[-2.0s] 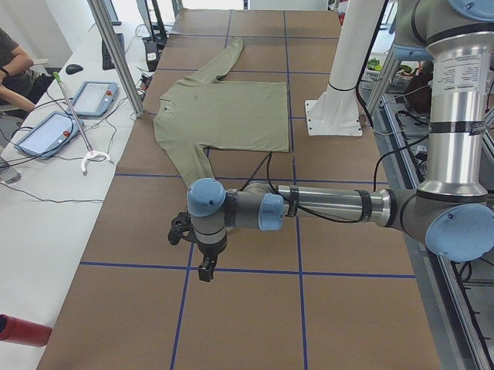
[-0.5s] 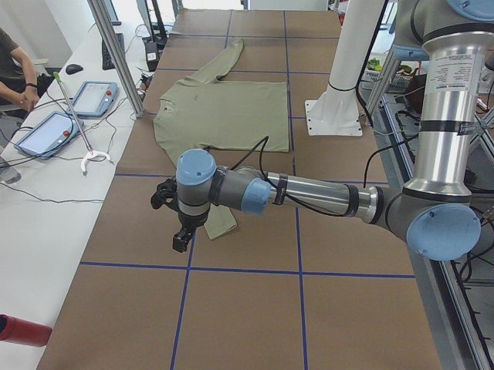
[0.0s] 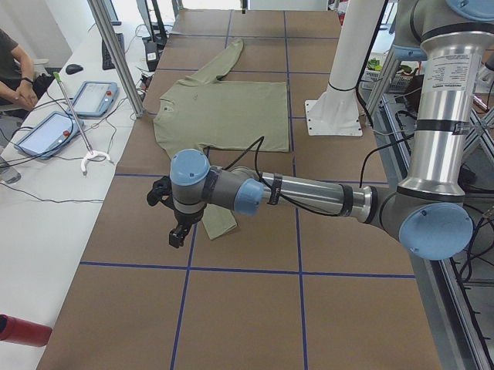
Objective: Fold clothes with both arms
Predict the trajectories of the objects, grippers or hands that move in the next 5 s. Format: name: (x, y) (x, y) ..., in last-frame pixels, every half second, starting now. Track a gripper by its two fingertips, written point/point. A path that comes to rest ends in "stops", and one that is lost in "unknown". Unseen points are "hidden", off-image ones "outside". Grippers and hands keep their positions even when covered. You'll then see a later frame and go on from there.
robot's right gripper: (244, 14)/(242, 9) (243, 26)/(241, 20) (242, 34)/(241, 29) (239, 39)/(238, 34) (240, 42)/(239, 37) (240, 44)/(240, 39) (241, 45)/(240, 40) (241, 46)/(241, 42) (241, 44)/(241, 44) (239, 42)/(239, 42) (226, 40)/(226, 40)

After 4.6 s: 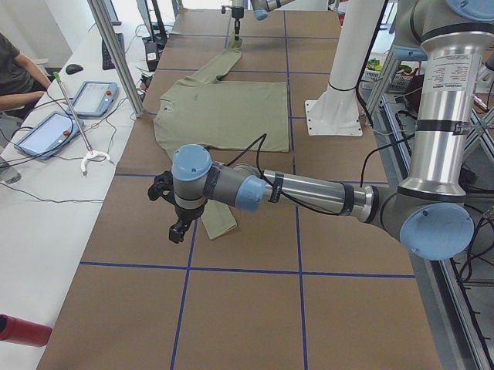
robot's left gripper: (180, 239)/(197, 217) (180, 239)/(197, 216) (180, 239)/(197, 217) (181, 240)/(197, 217) (181, 241)/(198, 218) (181, 241)/(198, 218) (181, 242)/(198, 219) (181, 242)/(197, 219) (179, 242)/(196, 219) (178, 239)/(193, 216) (181, 229)/(191, 205)
robot's right gripper: (237, 41)/(237, 41) (220, 42)/(220, 42) (207, 54)/(207, 54) (204, 80)/(204, 80) (210, 100)/(210, 100) (204, 113)/(204, 113) (199, 117)/(199, 117) (202, 121)/(202, 121) (207, 130)/(204, 123) (206, 128)/(203, 118) (196, 110)/(196, 99)

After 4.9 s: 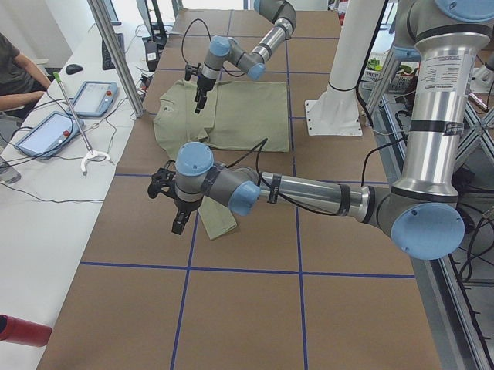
robot's left gripper: (179, 231)/(190, 207) (193, 220)/(197, 198) (211, 222)/(209, 201) (220, 234)/(215, 214) (222, 241)/(217, 222) (227, 240)/(221, 221) (227, 239)/(221, 222) stops
robot's right gripper: (197, 114)/(196, 104) (201, 85)/(202, 76) (213, 58)/(213, 49) (218, 43)/(219, 35) (221, 41)/(222, 33) stops

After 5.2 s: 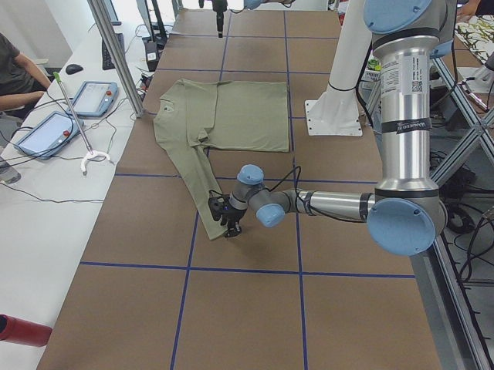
olive green long-sleeve shirt: (215, 129) (215, 129) (215, 128) (215, 127) (216, 123) (217, 118) (219, 115) stops
robot's left gripper: (227, 237)/(223, 225) (225, 232)/(224, 228) (225, 222)/(225, 222) (221, 189)/(221, 188) (209, 138)/(209, 138) (200, 93)/(199, 93) (200, 56)/(200, 55) (210, 64)/(210, 64) (225, 71)/(225, 70) (231, 70)/(229, 62) (233, 79)/(230, 64)
robot's right gripper: (221, 38)/(221, 31) (221, 38)/(221, 30) (221, 38)/(221, 30) (225, 37)/(226, 29) (233, 33)/(232, 25) (240, 25)/(239, 17) stops

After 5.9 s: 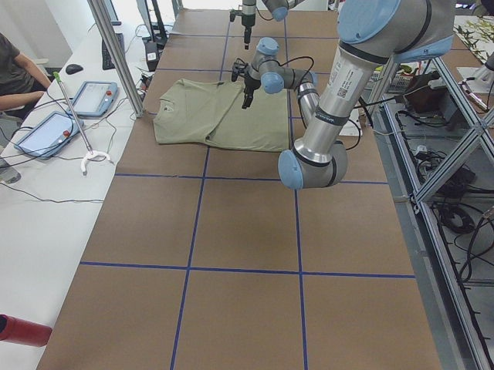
robot's left gripper: (243, 107)/(245, 93) (251, 128)/(254, 114) (254, 131)/(257, 116) (255, 130)/(258, 115) (255, 129)/(258, 114) (255, 128)/(258, 113) (256, 128)/(259, 112) (256, 127)/(259, 112) (256, 127)/(259, 111) (256, 127)/(259, 112) (257, 136)/(258, 121)
robot's right gripper: (246, 49)/(248, 43) (264, 69)/(266, 62) (281, 81)/(281, 74) (283, 86)/(283, 77) (282, 89)/(283, 81) (282, 89)/(282, 82) (282, 88)/(282, 82) (282, 88)/(283, 82) (283, 88)/(283, 82) (283, 86)/(283, 86) (283, 84)/(283, 84)

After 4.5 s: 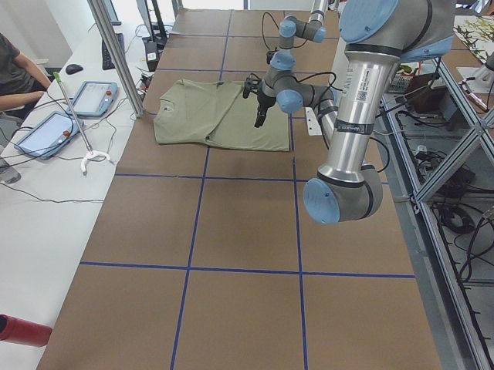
robot's left gripper: (256, 127)/(259, 112) (257, 136)/(258, 121) (272, 150)/(270, 135) (290, 150)/(287, 136) (288, 152)/(285, 139) (287, 153)/(284, 141) (287, 153)/(284, 144) (287, 153)/(285, 145) (287, 152)/(286, 146) (287, 150)/(286, 147) (286, 144)/(286, 144)
robot's right gripper: (283, 86)/(283, 86) (283, 84)/(283, 84) (282, 81)/(282, 81) (281, 80)/(281, 79) (281, 80)/(281, 79) (281, 80)/(281, 79) (281, 80)/(281, 79) (280, 79)/(280, 79) stops

